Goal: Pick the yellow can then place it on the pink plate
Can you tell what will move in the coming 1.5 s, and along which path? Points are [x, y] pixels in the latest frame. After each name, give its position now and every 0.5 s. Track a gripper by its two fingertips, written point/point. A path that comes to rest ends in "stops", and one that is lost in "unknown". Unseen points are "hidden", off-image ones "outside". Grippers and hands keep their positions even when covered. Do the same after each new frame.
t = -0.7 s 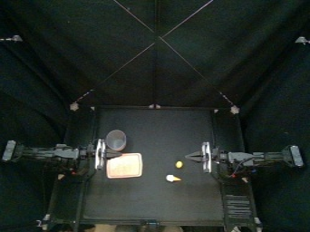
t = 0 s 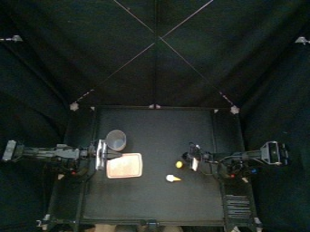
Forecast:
right gripper: [183, 163]/[182, 162] [180, 164]/[179, 163] [179, 169]/[177, 164] [180, 172]/[176, 163]

